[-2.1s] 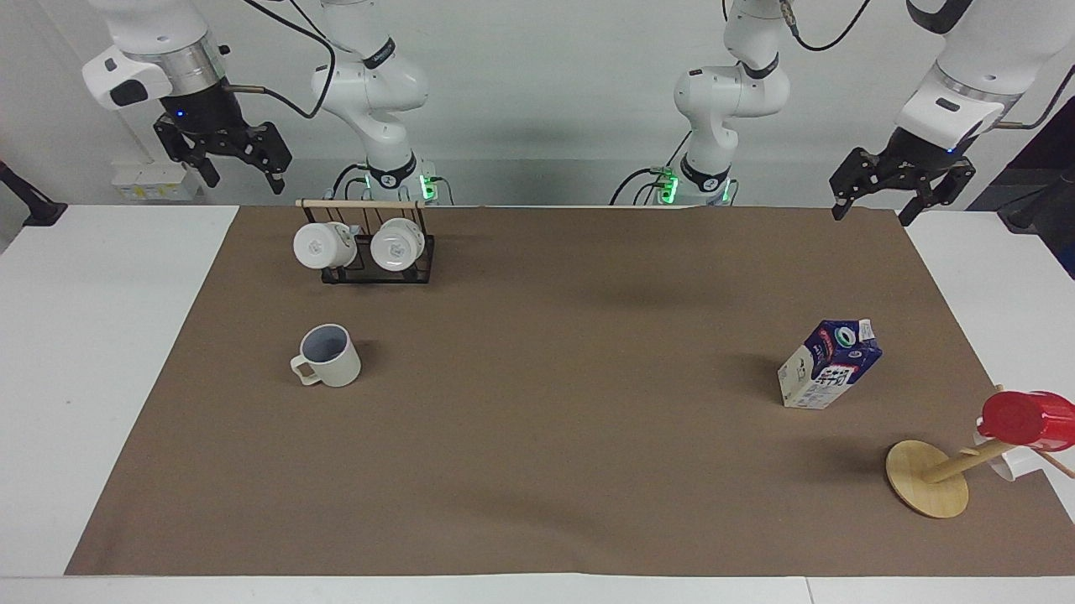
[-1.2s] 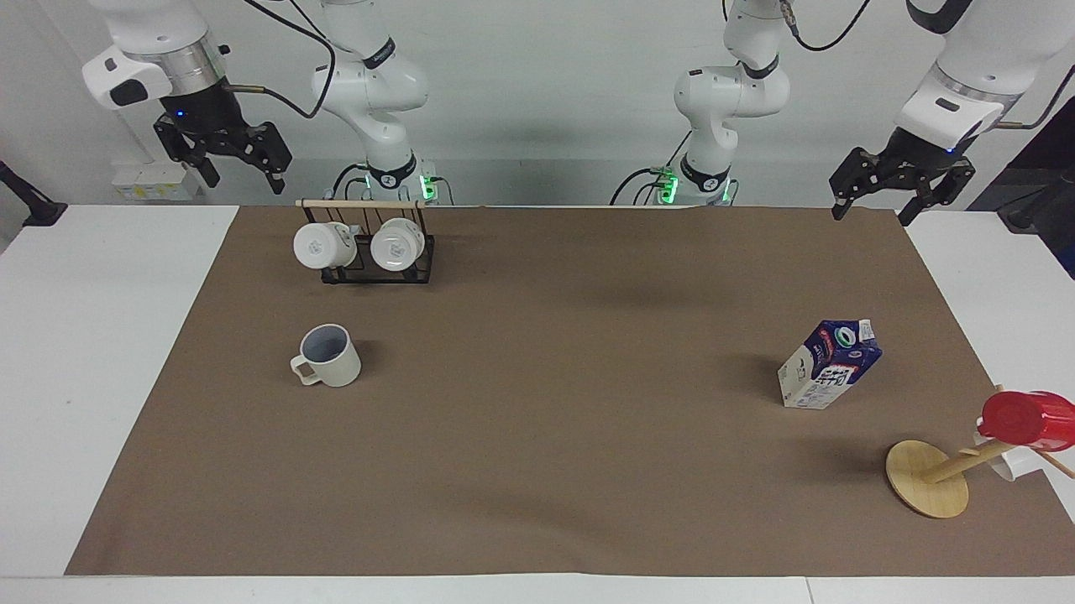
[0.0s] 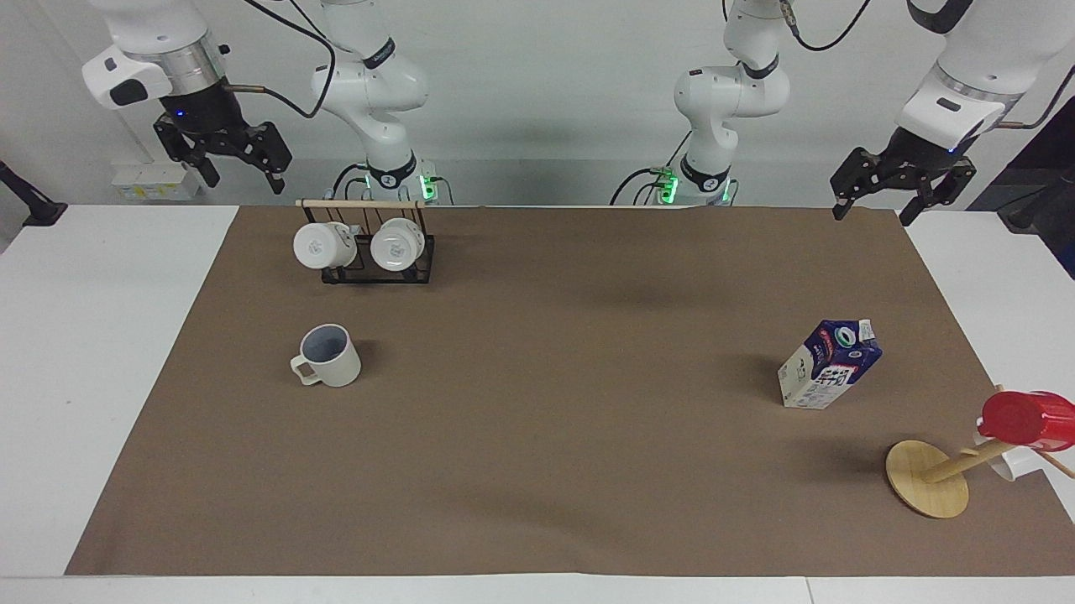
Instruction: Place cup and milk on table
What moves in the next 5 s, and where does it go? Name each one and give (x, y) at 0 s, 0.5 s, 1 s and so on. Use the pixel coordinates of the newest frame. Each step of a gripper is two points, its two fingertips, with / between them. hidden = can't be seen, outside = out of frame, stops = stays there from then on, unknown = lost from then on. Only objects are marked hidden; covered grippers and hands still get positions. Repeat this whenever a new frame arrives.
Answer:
white mug with dark interior: (328, 356) (328, 356) (328, 356) (328, 356) (328, 356) (328, 356) (328, 356) (328, 356) (329, 356) (341, 352) (406, 329)
robot's right gripper: (215, 182)/(276, 189) (215, 182)/(276, 189) (216, 183)/(277, 189) (235, 200)/(295, 205) (287, 276)/(342, 279) (306, 329)/(357, 332) (325, 343)/(373, 346) (332, 355)/(372, 358) (352, 359)/(354, 359) (356, 350)/(358, 351) (431, 327)/(433, 328)

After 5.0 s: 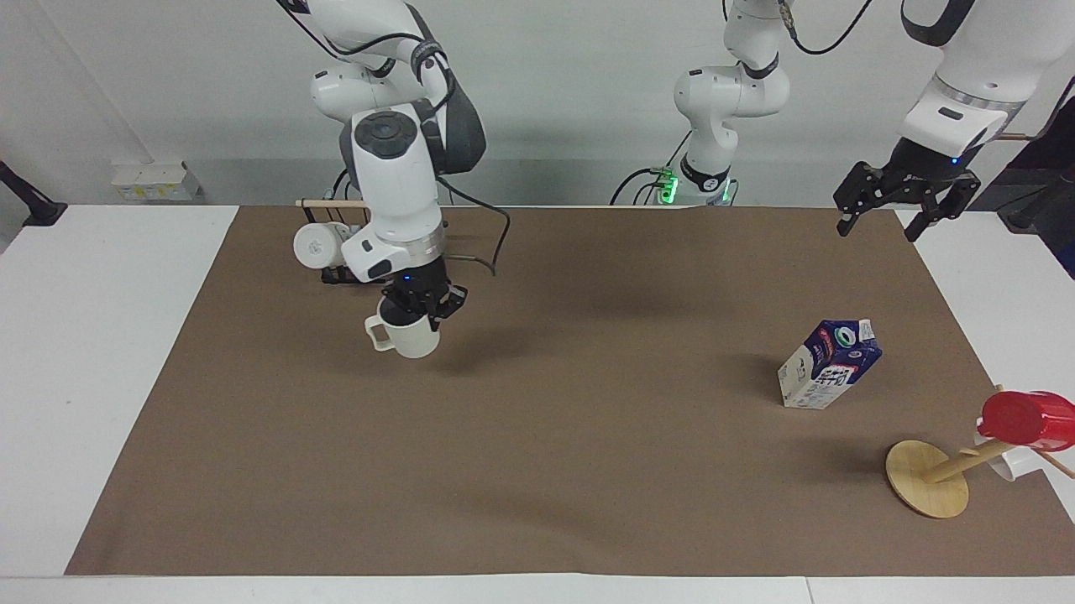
white mug with dark interior: (405, 329) (484, 332) (518, 344) (524, 347) stops
blue and white milk carton: (828, 364) (828, 364) (828, 364) (828, 364) (828, 364) (828, 364) (829, 364) (829, 365) (794, 359) (697, 349) (664, 342)
robot's left gripper: (849, 231)/(913, 235) (849, 232)/(912, 236) (855, 236)/(919, 239) (861, 282)/(924, 284) (854, 323)/(914, 324) (829, 343)/(884, 344) (819, 348)/(871, 350) (837, 351)/(862, 352) (796, 343)/(819, 343) (684, 328)/(706, 328) (621, 329)/(642, 330)
robot's right gripper: (429, 328)/(432, 328) (508, 333)/(510, 333) (548, 344)/(550, 344) (550, 351)/(552, 351) (547, 352)/(549, 352) (549, 350)/(551, 350) (533, 345)/(565, 346) (486, 308)/(537, 314) (408, 267)/(461, 272) (314, 235)/(370, 240) (261, 200)/(320, 206)

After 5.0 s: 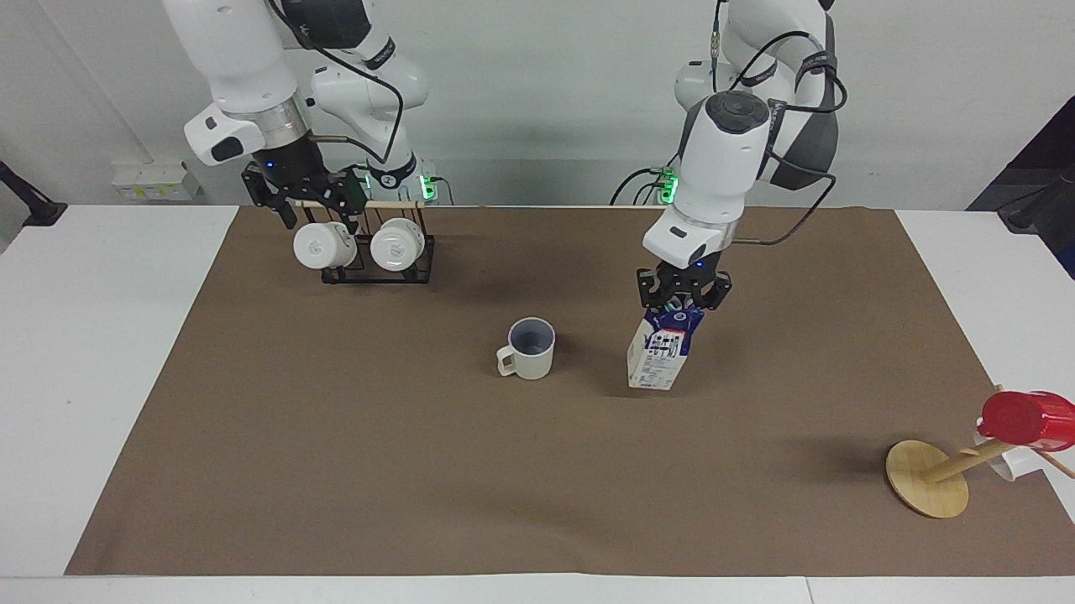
blue and white milk carton: (665, 342) (614, 341) (596, 339) stops
robot's left gripper: (622, 329)/(642, 330) (591, 324)/(611, 325) (586, 323)/(627, 324) (586, 319)/(638, 320) (659, 268)/(716, 268) (767, 261)/(827, 261) (848, 223)/(911, 226) stops
robot's right gripper: (262, 201)/(321, 207) (228, 174)/(289, 178) (233, 178)/(294, 182) (234, 174)/(295, 177) stops

